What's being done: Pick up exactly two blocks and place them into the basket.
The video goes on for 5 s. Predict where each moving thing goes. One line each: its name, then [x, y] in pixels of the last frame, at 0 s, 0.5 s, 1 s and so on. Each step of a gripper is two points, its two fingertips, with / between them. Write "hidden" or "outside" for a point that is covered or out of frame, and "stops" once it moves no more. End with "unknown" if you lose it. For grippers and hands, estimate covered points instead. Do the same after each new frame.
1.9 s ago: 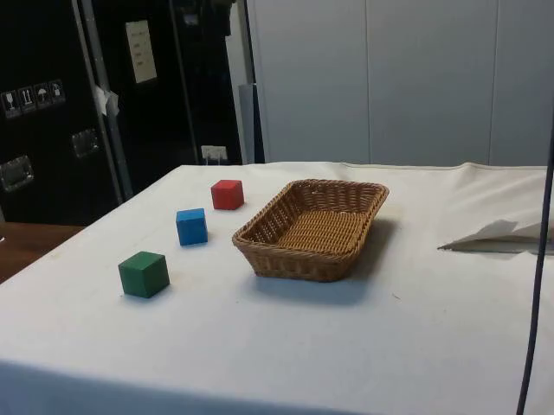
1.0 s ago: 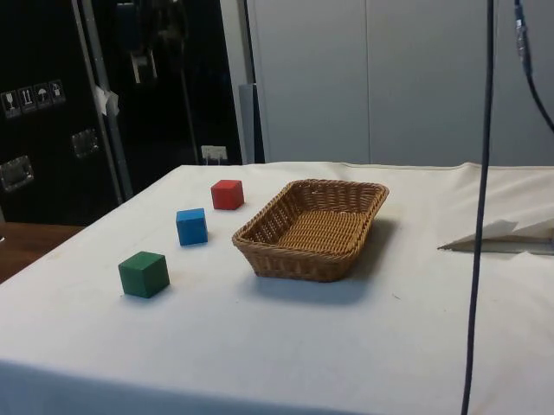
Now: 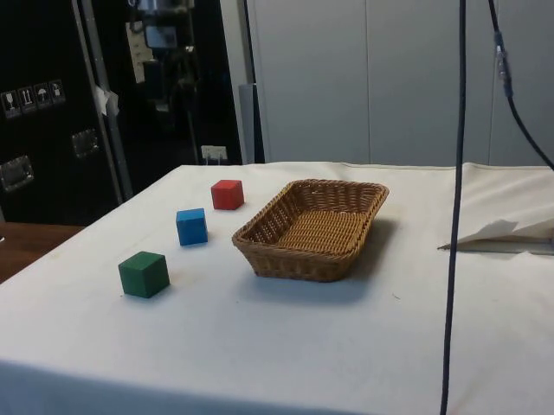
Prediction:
red cube: [228, 195] [228, 195] [228, 195] [228, 195] [228, 195] [228, 194] [231, 192] [234, 186] [234, 169] [239, 150] [250, 130]
black two-finger gripper: [168, 129]/[191, 110] [178, 149]/[198, 130] [193, 165]/[210, 148] [208, 177]/[224, 159] [215, 187]/[231, 169] [216, 197]/[232, 179] [222, 199]/[236, 181] [225, 194]/[235, 181] [226, 176]/[236, 163] [230, 157]/[241, 145] [242, 138]/[251, 126]

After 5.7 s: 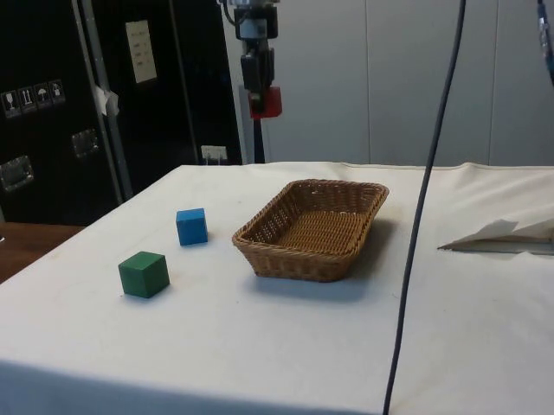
red cube: [265, 102] [277, 105] [291, 110] [301, 119] [312, 142] [327, 175] [334, 203] [335, 215] stops
black two-finger gripper: [257, 111]/[267, 99] [269, 113]/[280, 102] [282, 118]/[293, 107] [292, 127]/[303, 116] [303, 151]/[314, 138] [318, 185]/[329, 171] [325, 214]/[336, 198] [323, 222]/[337, 203] [316, 215]/[333, 195] [296, 197]/[314, 181] [263, 189]/[284, 174]

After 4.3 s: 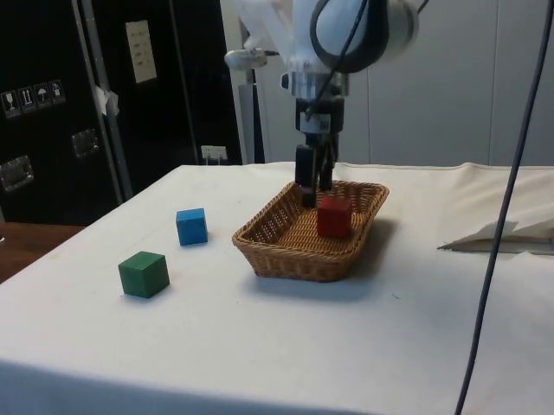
green cube: [144, 274] [144, 274] [144, 274] [144, 274] [144, 274] [144, 274] [144, 274] [147, 274] [142, 263] [139, 239] [160, 207]
black two-finger gripper: [309, 206]/[325, 188] [277, 185]/[296, 170] [243, 196]/[266, 178] [203, 211]/[230, 191] [163, 232]/[193, 210] [139, 257]/[171, 232] [125, 284]/[157, 254] [128, 291]/[152, 265] [124, 281]/[146, 258] [119, 258]/[143, 236] [141, 227]/[164, 206]

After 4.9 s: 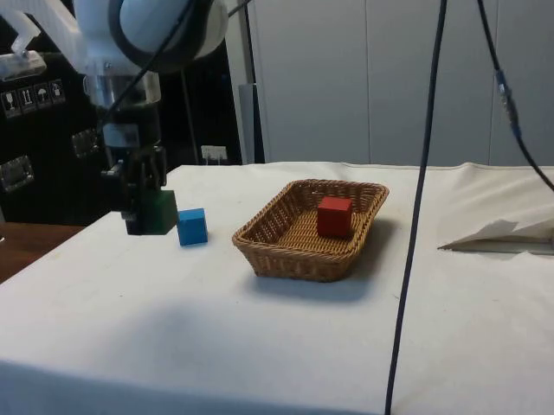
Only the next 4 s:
green cube: [154, 212] [182, 189] [217, 182] [251, 178] [274, 195] [287, 215] [290, 227] [292, 235] [292, 235]
black two-finger gripper: [135, 232]/[158, 210] [164, 208]/[185, 188] [202, 200]/[220, 181] [237, 196]/[254, 177] [261, 214]/[276, 194] [272, 234]/[288, 213] [273, 239]/[290, 216] [271, 241]/[291, 216] [255, 209]/[275, 187]

